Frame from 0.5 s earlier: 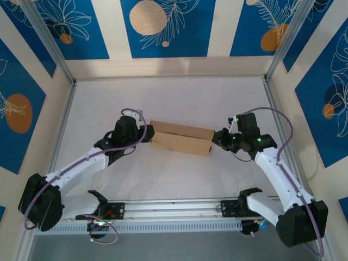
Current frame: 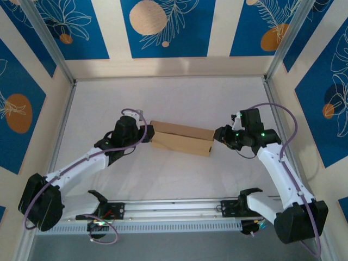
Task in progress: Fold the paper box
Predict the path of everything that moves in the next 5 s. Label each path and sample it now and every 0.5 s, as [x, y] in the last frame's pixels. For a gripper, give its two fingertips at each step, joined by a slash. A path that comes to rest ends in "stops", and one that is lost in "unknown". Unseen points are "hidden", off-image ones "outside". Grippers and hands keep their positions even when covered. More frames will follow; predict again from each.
brown cardboard box: [182, 139] [181, 139] [181, 139] [179, 140] [178, 142] [176, 145] [174, 148] stops
robot's left gripper: [148, 129]/[152, 128] [145, 130]/[152, 130] [140, 129]/[148, 129] [145, 128]/[149, 128] [141, 144]/[142, 143] [134, 148]/[143, 147] [142, 141]/[152, 142] [144, 144]/[150, 144] [141, 149]/[149, 149] [122, 120]/[142, 122] [100, 130]/[120, 132]
robot's right gripper: [214, 136]/[220, 140] [213, 135]/[216, 136] [213, 135]/[216, 136] [212, 135]/[215, 136] [211, 152]/[213, 152] [211, 156]/[220, 159] [203, 150]/[212, 155] [200, 146]/[205, 148] [199, 142]/[204, 144] [204, 123]/[222, 126] [212, 130]/[231, 126]

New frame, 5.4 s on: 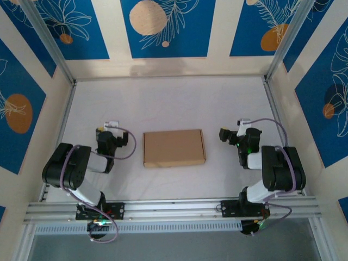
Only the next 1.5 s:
robot's right gripper: [223, 128]/[240, 129] [219, 120]/[236, 119] stops

